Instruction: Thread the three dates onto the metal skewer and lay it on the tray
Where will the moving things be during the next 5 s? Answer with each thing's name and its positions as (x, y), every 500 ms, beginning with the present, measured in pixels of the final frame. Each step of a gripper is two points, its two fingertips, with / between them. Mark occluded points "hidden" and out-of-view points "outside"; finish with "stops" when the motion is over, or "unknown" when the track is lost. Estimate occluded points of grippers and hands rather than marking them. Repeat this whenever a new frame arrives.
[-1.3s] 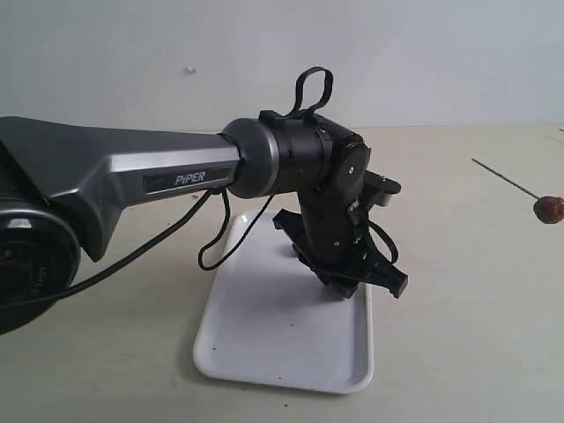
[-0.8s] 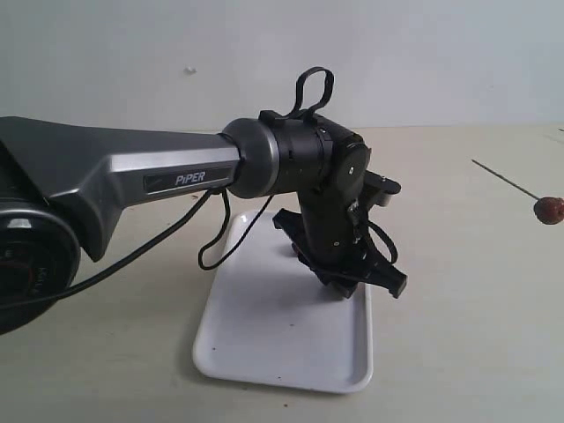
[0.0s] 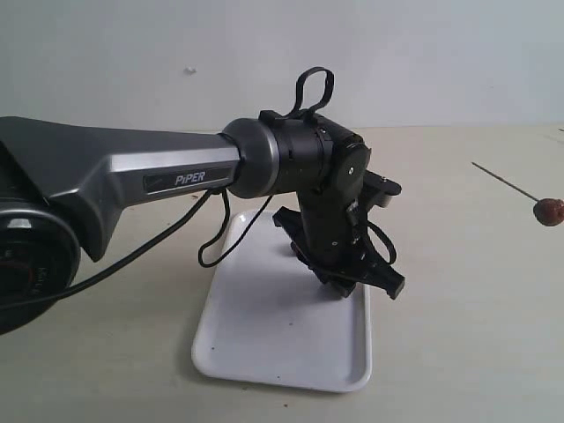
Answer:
thin metal skewer: (548, 207) (548, 209) (549, 210) (549, 211) (539, 236) (510, 254) (474, 252) (437, 256) (404, 271) (403, 268) (402, 266)
large dark red date: (549, 212) (549, 214) (550, 215) (550, 216) (539, 240) (510, 257) (474, 255) (436, 259) (403, 274) stops
medium red date: hidden hidden hidden hidden hidden hidden (293, 216) (272, 233) (273, 234) (279, 235) (282, 235)
robot's left gripper: (330, 279)/(352, 294) (330, 279)/(352, 293) (333, 281)/(349, 291) (324, 270)/(340, 282) (288, 220)/(297, 238) (300, 207)/(302, 227) (296, 203)/(294, 221) (272, 226)/(261, 242) (279, 228)/(265, 244) (287, 230)/(273, 246) (289, 230)/(274, 246)
robot's right gripper: outside outside outside outside outside outside outside (550, 301)/(551, 299) (518, 317)/(519, 314) (517, 312)/(518, 310) (518, 311)/(518, 309)

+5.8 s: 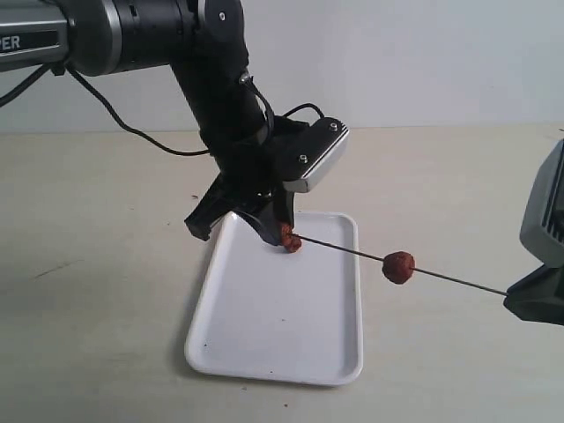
thin metal skewer: (397, 263) (399, 266) (405, 267) (405, 265) (381, 257) (342, 248) (316, 238) (304, 234) stops
large dark red date: (398, 267) (400, 271) (405, 271) (407, 269) (386, 262) (350, 254) (328, 244) (320, 241) stops
medium red date: (282, 234) (284, 234) (284, 234) (284, 235) (287, 235) (293, 236) (296, 236) (299, 236) stops
robot's left gripper: (290, 229)/(275, 245) (290, 229)/(276, 245) (290, 229)/(276, 245) (290, 229)/(276, 245) (294, 229)/(279, 246) (301, 231)/(286, 247) (304, 231)/(289, 247) (307, 231)/(292, 248) stops
robot's right gripper: (511, 308)/(512, 306) (515, 311)/(516, 309) (522, 313)/(523, 310) (528, 312)/(529, 309) (499, 306)/(500, 303) (450, 295)/(451, 293) (407, 279)/(408, 277) (396, 274)/(397, 272) stops

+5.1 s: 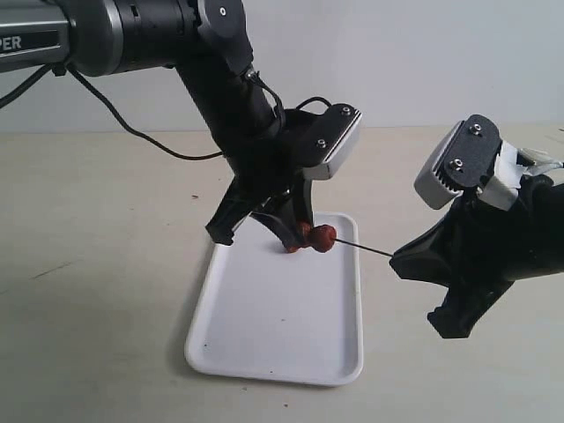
thin metal skewer: (306, 232) (311, 224) (317, 222) (342, 199) (382, 158) (421, 117) stops
large dark red date: (322, 238) (326, 231) (330, 228) (352, 204) (390, 164) (429, 124) stops
medium red date: (301, 234) (301, 223) (302, 216) (325, 197) (363, 155) (400, 113) stops
robot's left gripper: (309, 230)/(296, 247) (311, 222)/(292, 254) (304, 180)/(284, 216) (211, 93)/(221, 117) (241, 228)/(250, 244) (274, 250)/(292, 255) (285, 224)/(313, 217) (284, 211)/(328, 196) (284, 212)/(328, 197) (289, 208)/(331, 192) (295, 210)/(319, 201)
robot's right gripper: (398, 270)/(399, 269) (401, 265)/(402, 264) (401, 264)/(402, 263) (419, 239)/(420, 238) (476, 177)/(478, 176) (497, 167)/(499, 166) stops

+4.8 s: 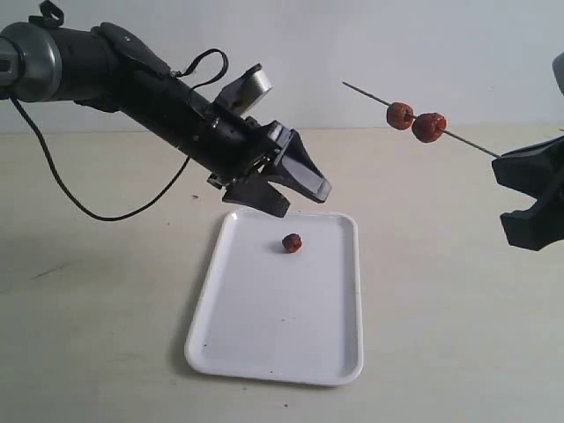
robot's left gripper: (289, 213)/(328, 199) (274, 209)/(308, 193) (260, 198)/(302, 192) (268, 215)/(309, 210) (279, 216)/(322, 209) (278, 217)/(322, 212) (275, 222)/(319, 217) stops

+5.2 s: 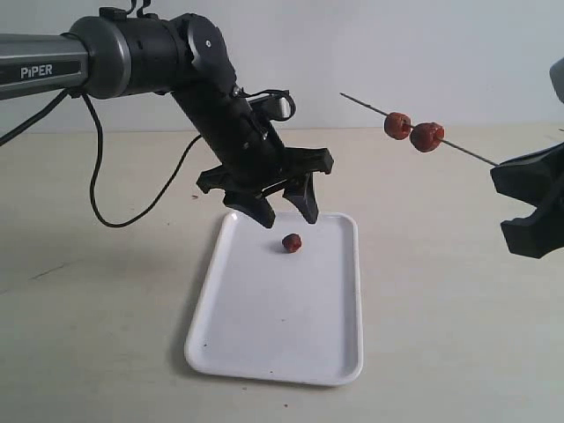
robot's left gripper: (273, 224)/(317, 219) (264, 224)/(308, 222) (265, 223)/(308, 217) (267, 242)/(309, 238) (276, 245)/(317, 239) (276, 245)/(318, 240) (277, 250)/(310, 246) (280, 251)/(305, 248) stops

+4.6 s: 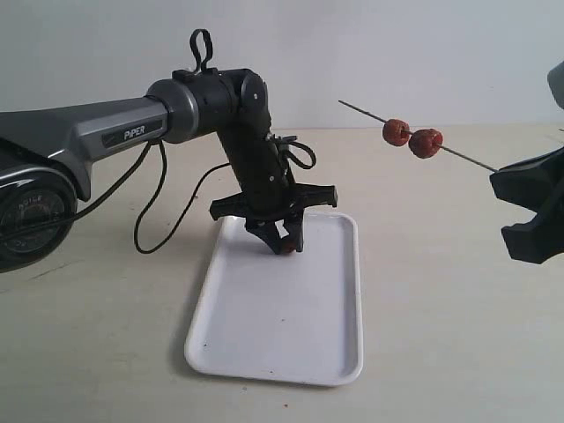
thin metal skewer: (419, 136) (421, 130) (424, 124) (493, 140) (477, 220) (451, 218) (461, 211) (434, 203) (430, 203) (439, 204) (445, 200)
large dark red date: (426, 143) (428, 137) (431, 131) (504, 149) (486, 227) (461, 226) (468, 217) (441, 210) (437, 210) (446, 211) (452, 206)
medium red date: (397, 132) (399, 126) (401, 121) (467, 135) (447, 215) (420, 212) (431, 205) (406, 199) (402, 199) (410, 201) (416, 196)
small dark red date: (288, 245) hidden hidden hidden (298, 147) (334, 164) stops
robot's left gripper: (280, 253)/(304, 251) (281, 251)/(304, 251) (283, 218)/(304, 223) (290, 178)/(291, 197) (302, 140)/(295, 162) (343, 156)/(324, 178) stops
robot's right gripper: (496, 185)/(498, 184) (496, 185)/(498, 183) (504, 174)/(506, 172) outside outside (562, 284)/outside (562, 267)/(562, 266) (529, 252)/(531, 250) (520, 258)/(522, 257) (535, 258)/(537, 257) (542, 253)/(543, 251)

